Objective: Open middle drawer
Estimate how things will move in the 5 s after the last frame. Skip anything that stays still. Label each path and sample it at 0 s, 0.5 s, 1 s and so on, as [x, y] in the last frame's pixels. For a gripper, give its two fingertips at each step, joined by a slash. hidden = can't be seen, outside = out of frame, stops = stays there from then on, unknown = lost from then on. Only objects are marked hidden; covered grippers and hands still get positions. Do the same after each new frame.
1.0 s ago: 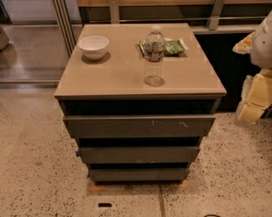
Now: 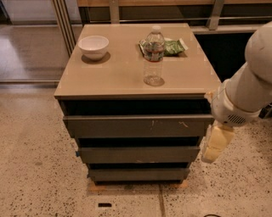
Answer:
robot gripper: [205, 96]/[205, 161] [195, 115]/[196, 174] [185, 134]/[187, 187] [183, 139]/[186, 192] [180, 145]/[183, 196] [177, 149]/[180, 198] [174, 147]/[177, 193] [170, 145]/[173, 188] [167, 142]/[169, 184] [164, 140]/[166, 180] [163, 139]/[165, 178]

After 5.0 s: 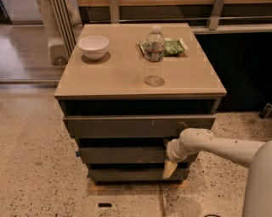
gray drawer: [139, 153] [139, 153] [139, 155] [139, 156] [139, 157] [139, 159] [139, 160] [139, 162] [140, 165] stops
robot gripper: [163, 139]/[165, 178] [162, 142]/[162, 170] [161, 147]/[160, 159] [162, 149]/[160, 162] [162, 150]/[161, 164] [161, 154]/[161, 167] [161, 156]/[161, 169] [162, 160]/[162, 172] [164, 165]/[163, 178] stops

